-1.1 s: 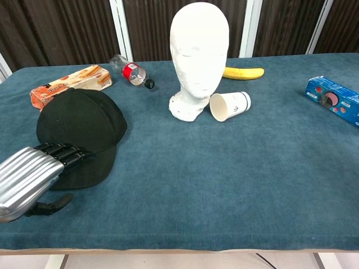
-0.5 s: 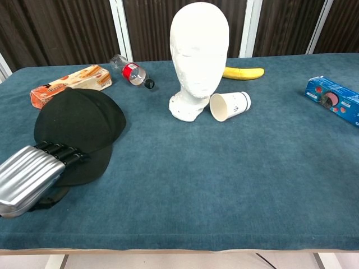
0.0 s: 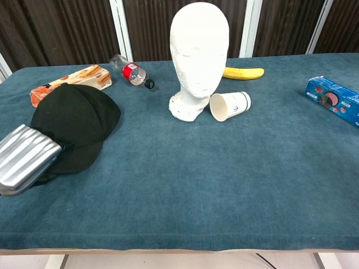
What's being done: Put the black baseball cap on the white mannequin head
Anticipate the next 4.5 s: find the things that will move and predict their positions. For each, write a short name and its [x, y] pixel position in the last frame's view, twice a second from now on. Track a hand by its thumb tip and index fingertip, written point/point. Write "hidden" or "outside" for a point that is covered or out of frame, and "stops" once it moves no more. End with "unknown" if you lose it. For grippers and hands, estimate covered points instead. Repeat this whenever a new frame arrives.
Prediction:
black baseball cap: [73, 128] [61, 98] [48, 16] hidden [166, 2] [197, 5] [202, 17] [202, 27] stops
five-fingered robot hand: [61, 170]/[73, 147] [52, 117]/[54, 93] outside outside outside [190, 26]/[209, 2] [197, 33]/[217, 11] [190, 47]/[212, 22] [172, 70]/[216, 20] [51, 101]/[68, 32]

